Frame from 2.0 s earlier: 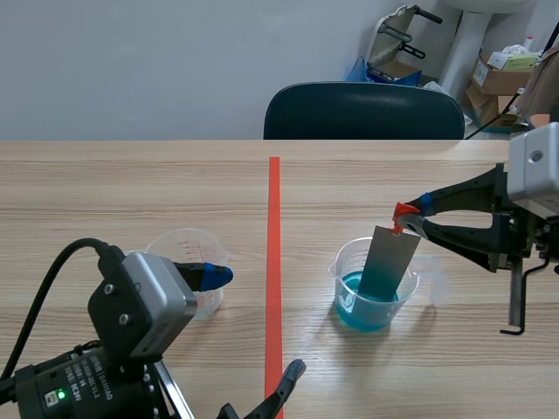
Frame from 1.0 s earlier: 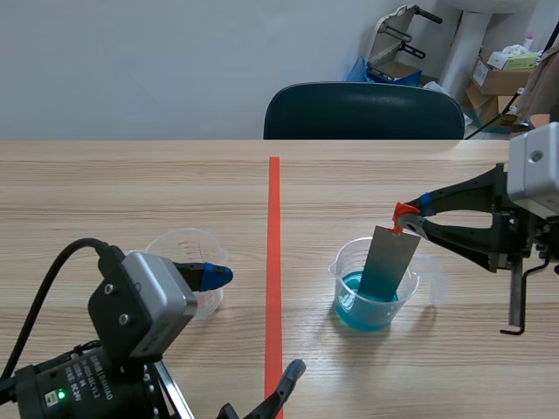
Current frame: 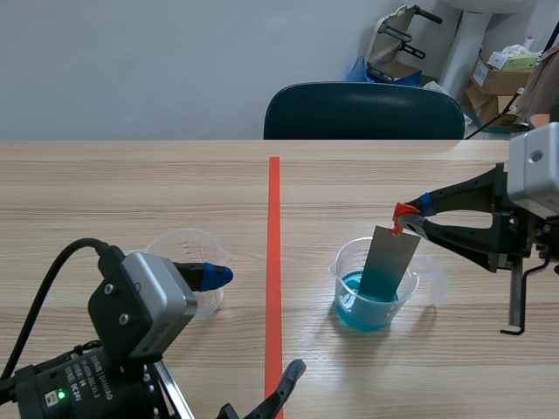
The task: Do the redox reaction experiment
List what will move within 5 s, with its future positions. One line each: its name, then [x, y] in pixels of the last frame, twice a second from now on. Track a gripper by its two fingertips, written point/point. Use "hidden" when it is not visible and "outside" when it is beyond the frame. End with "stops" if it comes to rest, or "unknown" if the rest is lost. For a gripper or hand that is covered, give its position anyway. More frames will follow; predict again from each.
metal strip with red tab: [387, 263] [387, 263] [386, 264] [386, 265] [386, 265] [383, 271] [384, 221] [398, 194] [398, 186] [402, 180] [401, 169]
robot's right gripper: [407, 214]/[408, 212] [407, 214]/[408, 212] [407, 214]/[407, 212] [407, 214]/[407, 212] [407, 214]/[407, 212] [405, 224]/[405, 222] [412, 161]/[413, 159] [428, 121]/[428, 119] [425, 103]/[426, 101] [425, 85]/[426, 83] [428, 63]/[428, 61]

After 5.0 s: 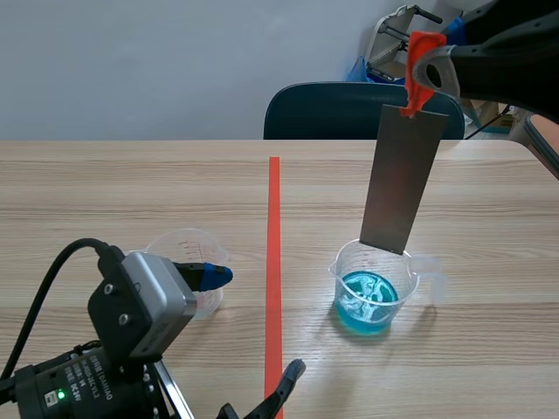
robot's left gripper: [227, 281]/[292, 357] [227, 281]/[292, 357] [227, 281]/[292, 357] [227, 281]/[292, 357] [227, 281]/[292, 357] [227, 281]/[292, 357] [226, 281]/[291, 356] [225, 279]/[290, 354] [225, 279]/[290, 354] [238, 294]/[276, 336] [286, 272]/[286, 272]

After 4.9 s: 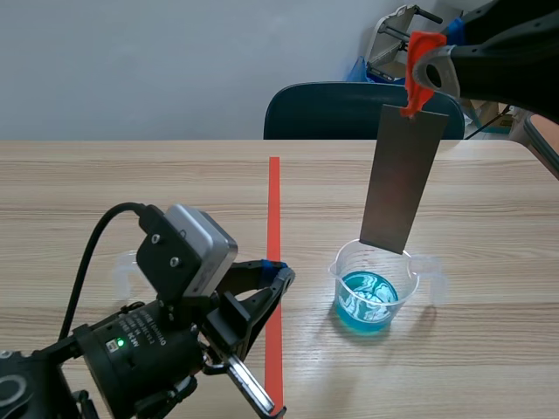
robot's left gripper: [283, 274]/[283, 274] [318, 274]/[318, 274] [345, 236]/[345, 236] [341, 248]/[341, 248] [341, 247]/[341, 247] [292, 259]/[292, 259] [157, 305]/[157, 305] [41, 341]/[83, 377] [22, 332]/[98, 407] [17, 323]/[96, 396] [6, 320]/[87, 378]

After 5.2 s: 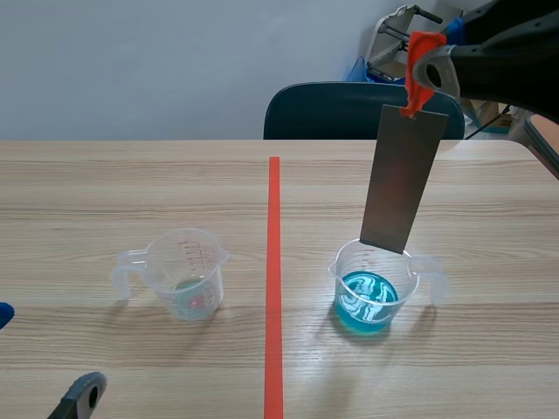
metal strip with red tab: [401, 169] [401, 169] [401, 169] [401, 169] [401, 169] [401, 169] [401, 169] [401, 169] [401, 169] [403, 159] [342, 144]
robot's right gripper: [428, 63]/[428, 61] [428, 63]/[428, 61] [428, 63]/[428, 61] [428, 63]/[428, 61] [428, 63]/[428, 61] [428, 63]/[428, 61] [428, 63]/[428, 61] [428, 63]/[428, 61] [428, 63]/[428, 61] [430, 45]/[430, 43] [370, 33]/[370, 31]

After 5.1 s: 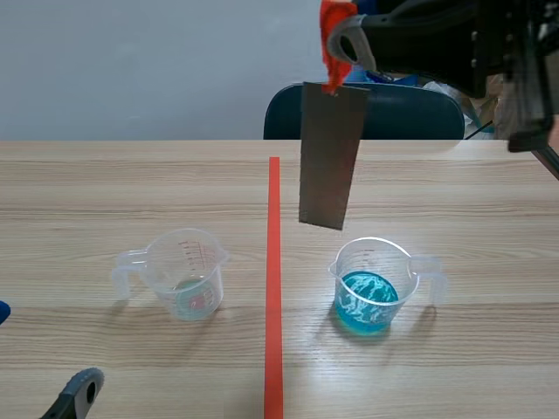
metal strip with red tab: [330, 141] [259, 150] [189, 158] [134, 164] [141, 164] stops
robot's right gripper: [345, 35]/[345, 33] [195, 69]/[195, 66] [90, 66]/[90, 64] [86, 65]/[87, 64] [93, 68]/[94, 67] stops

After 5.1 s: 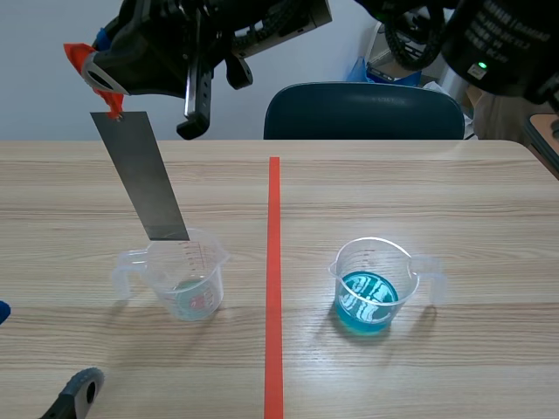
metal strip with red tab: [140, 166] [149, 170] [141, 171] [145, 196] [167, 220] [177, 240] [180, 246] [177, 251] [174, 257] [171, 261] [171, 261]
robot's right gripper: [93, 68]/[94, 67] [99, 74]/[100, 72] [96, 73]/[96, 71] [108, 92]/[109, 91] [133, 140]/[134, 139] [150, 175]/[150, 174] [149, 184]/[149, 182] [144, 223]/[156, 150] [132, 228]/[146, 144] stops

